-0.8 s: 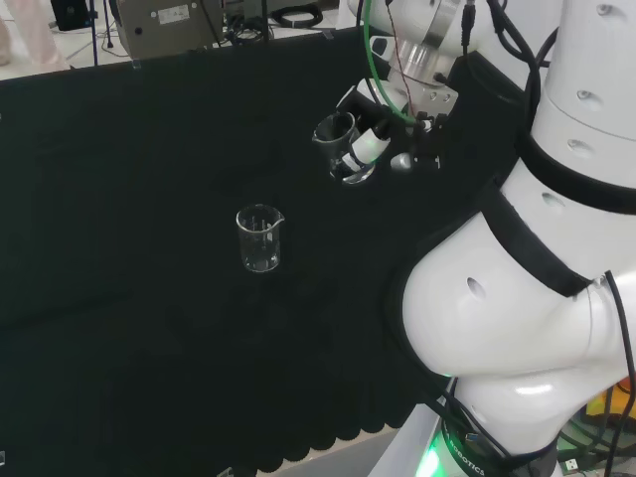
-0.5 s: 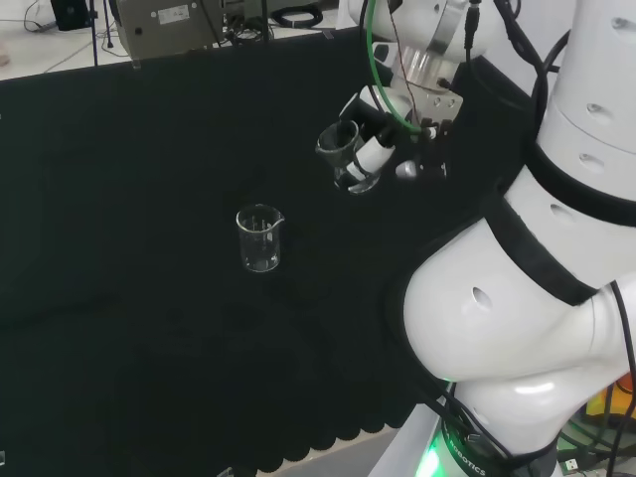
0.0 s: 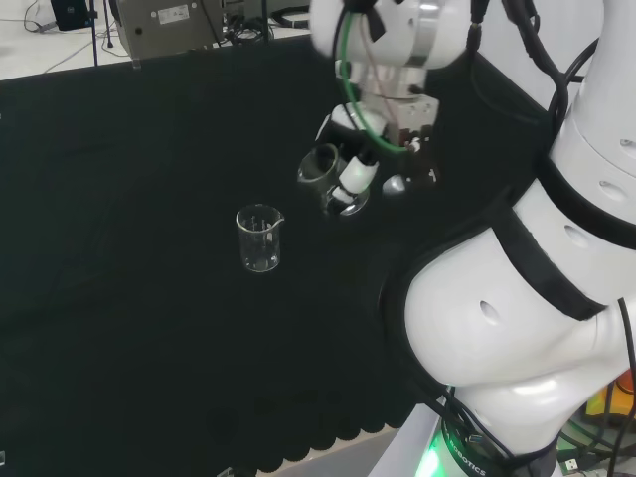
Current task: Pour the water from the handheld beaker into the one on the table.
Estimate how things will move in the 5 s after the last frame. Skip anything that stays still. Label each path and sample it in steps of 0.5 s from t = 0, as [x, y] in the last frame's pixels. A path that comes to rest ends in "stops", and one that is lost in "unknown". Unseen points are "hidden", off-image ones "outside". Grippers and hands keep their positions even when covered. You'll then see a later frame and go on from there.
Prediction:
clear glass beaker: [334, 181] [321, 190] [311, 188] [304, 189] [300, 192] [296, 194] stops
robot's hand: [319, 189] [307, 204] [298, 196] [294, 201] [290, 204] stops

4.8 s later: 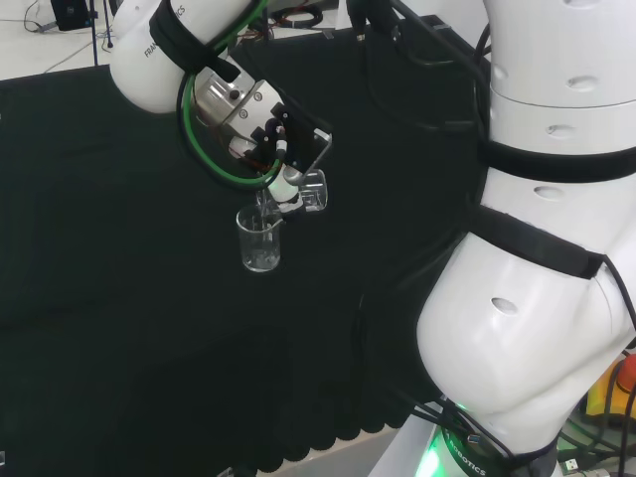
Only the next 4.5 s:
clear glass beaker: [292, 193] [291, 193] [290, 193] [289, 194] [290, 194] [289, 193] [290, 191] [293, 189] [297, 183] [298, 173]
robot's hand: [288, 205] [289, 205] [287, 205] [286, 205] [289, 206] [287, 204] [286, 203] [287, 202] [289, 193] [287, 183]

